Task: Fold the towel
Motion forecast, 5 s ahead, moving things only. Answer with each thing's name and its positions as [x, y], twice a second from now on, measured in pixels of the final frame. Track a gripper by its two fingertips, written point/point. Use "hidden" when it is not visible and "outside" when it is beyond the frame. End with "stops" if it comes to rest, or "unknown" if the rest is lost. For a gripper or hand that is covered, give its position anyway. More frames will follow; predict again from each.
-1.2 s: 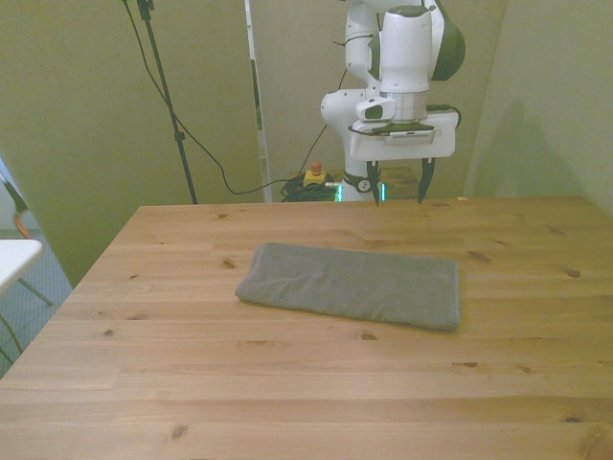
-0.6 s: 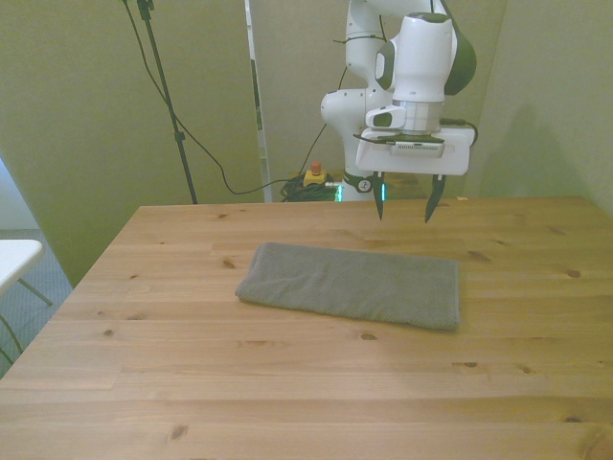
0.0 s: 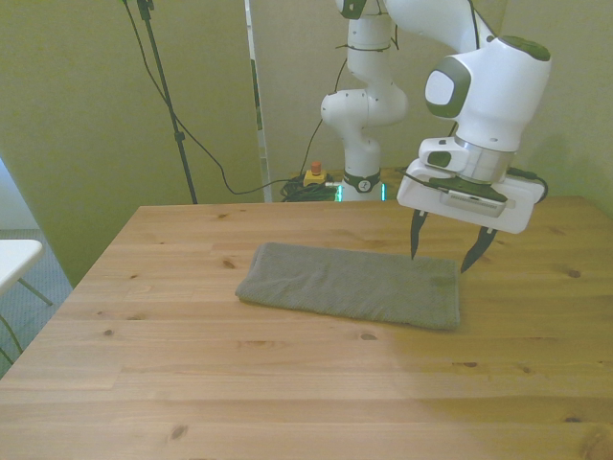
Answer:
gripper: [414, 254]/[460, 266] [442, 260]/[486, 275] [429, 267]/[469, 285] [431, 276]/[471, 293] [410, 271]/[446, 291] [406, 270]/[441, 292] [405, 275]/[430, 290] [408, 280]/[419, 287] [411, 279]/[412, 280] [412, 275]/[413, 276] [407, 264]/[408, 265]

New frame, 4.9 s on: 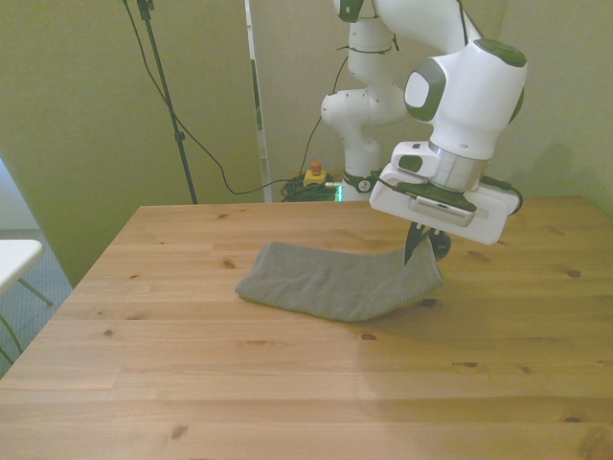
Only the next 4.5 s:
grey towel: [344, 280] [337, 272] [330, 264] [322, 259] [313, 258] [300, 258] [284, 262] [283, 265] stops
gripper: [410, 268]/[410, 268] [397, 246]/[398, 246] [373, 225]/[374, 225] [345, 220]/[346, 220] [323, 225]/[324, 225] [291, 232]/[291, 232] [278, 241]/[278, 241] [273, 240]/[274, 240] [262, 209]/[278, 207] [298, 191]/[329, 191]

